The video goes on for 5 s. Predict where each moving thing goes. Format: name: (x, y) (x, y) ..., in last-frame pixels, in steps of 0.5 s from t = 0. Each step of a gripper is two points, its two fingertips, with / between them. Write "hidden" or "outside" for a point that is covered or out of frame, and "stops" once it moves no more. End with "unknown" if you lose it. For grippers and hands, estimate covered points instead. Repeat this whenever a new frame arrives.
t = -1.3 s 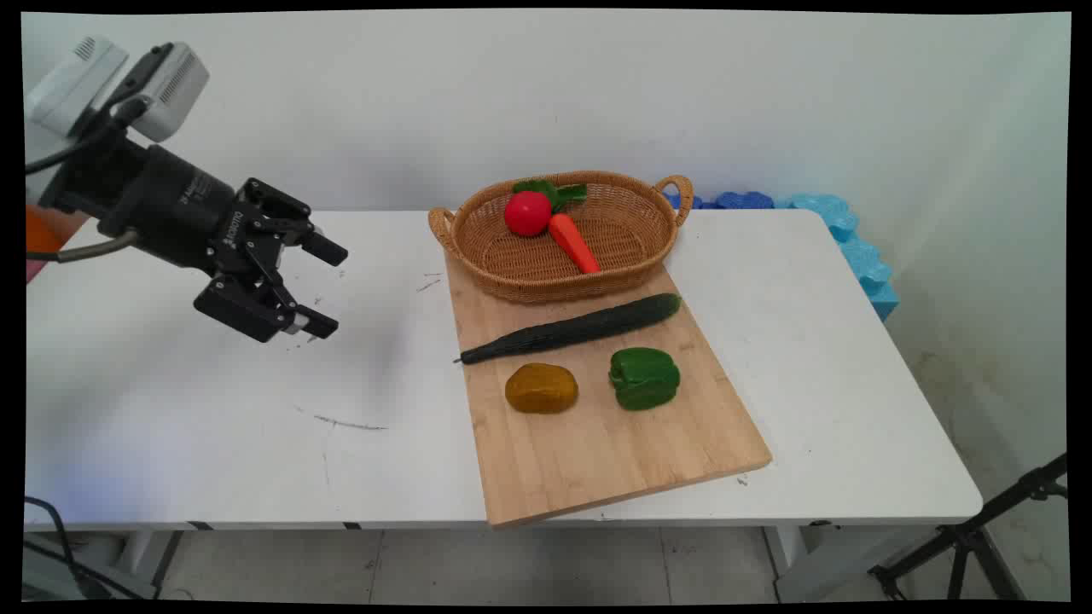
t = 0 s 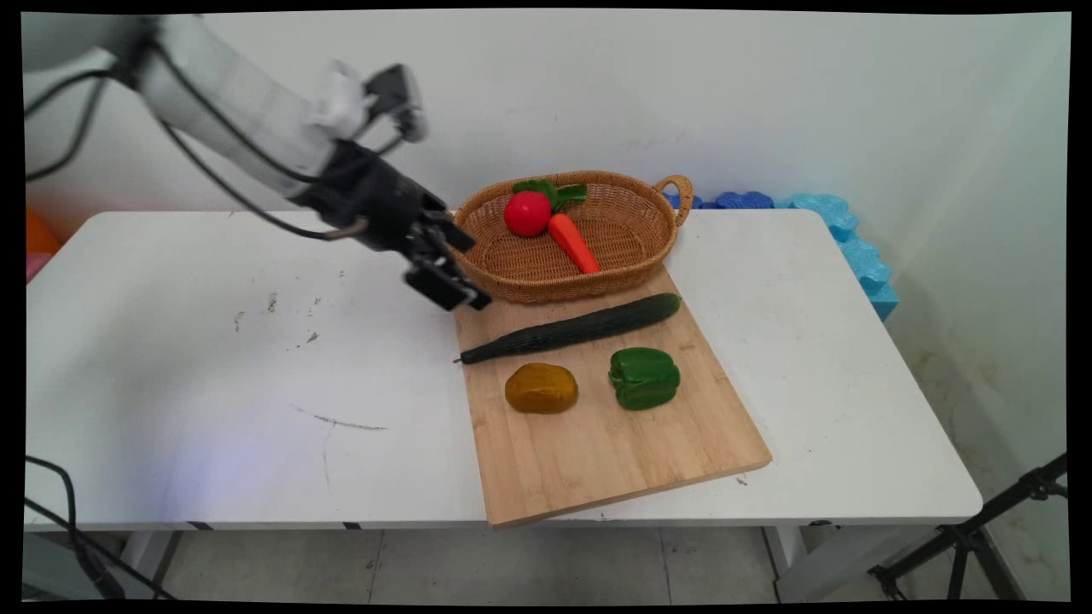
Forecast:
dark green cucumber: (573, 329) (573, 329) (573, 329) (573, 329) (575, 331) (578, 336) (577, 306) (577, 250) (570, 191) (549, 183) (551, 201)
black two-finger gripper: (471, 246)/(485, 304) (507, 274)/(518, 324) (542, 302)/(551, 345) (559, 318)/(569, 361) (560, 324)/(570, 356) (561, 329)/(568, 356) (558, 299)/(565, 324) (559, 244)/(565, 264) (558, 185)/(563, 203) (547, 174)/(548, 190) (554, 192)/(556, 208)

